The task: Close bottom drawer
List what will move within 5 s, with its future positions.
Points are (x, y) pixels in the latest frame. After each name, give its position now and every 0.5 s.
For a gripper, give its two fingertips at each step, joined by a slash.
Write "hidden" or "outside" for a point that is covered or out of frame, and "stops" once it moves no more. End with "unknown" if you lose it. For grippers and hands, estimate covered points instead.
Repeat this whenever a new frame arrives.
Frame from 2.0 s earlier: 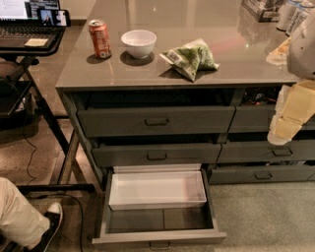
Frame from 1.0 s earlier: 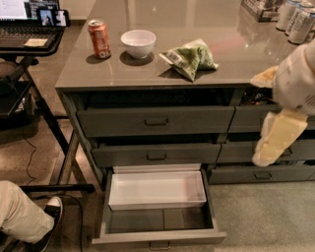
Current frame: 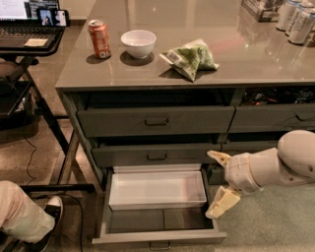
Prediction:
robot gripper: (208, 153)/(209, 216) (201, 163)/(204, 223) (194, 173)/(198, 231) (188, 184)/(194, 239) (183, 198)/(192, 247) (181, 207)/(191, 250) (184, 208)/(193, 250) (189, 210)/(197, 250) (189, 209)/(196, 250) (190, 208)/(195, 250) (190, 206)/(193, 250)

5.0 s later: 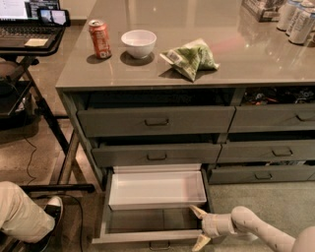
gray drawer with white tray: (158, 205) (158, 204) (158, 199) (158, 193) (157, 189) (157, 189) (157, 189) (157, 189) (157, 189) (157, 187) (157, 182)
robot gripper: (190, 206)/(193, 250) (186, 214)/(190, 245) (185, 221)/(186, 234) (185, 218)/(186, 224) (185, 213)/(186, 216) (185, 216)/(186, 219) (186, 219)/(186, 221) (186, 223)/(186, 225) (185, 221)/(186, 224) (183, 217)/(184, 226) (183, 207)/(185, 234)

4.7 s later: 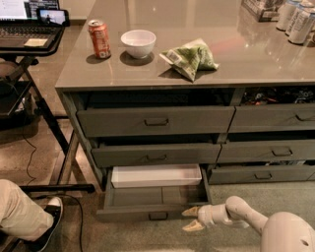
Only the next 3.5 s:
gray drawer with white tray: (157, 186) (157, 181) (157, 177) (157, 175) (157, 172) (157, 172) (157, 172) (157, 170)
robot gripper: (182, 214)/(183, 228) (184, 203)/(186, 236) (184, 197)/(186, 234) (184, 193)/(185, 227) (184, 189)/(184, 219) (183, 189)/(183, 206) (182, 190)/(182, 193) (184, 182)/(183, 203)

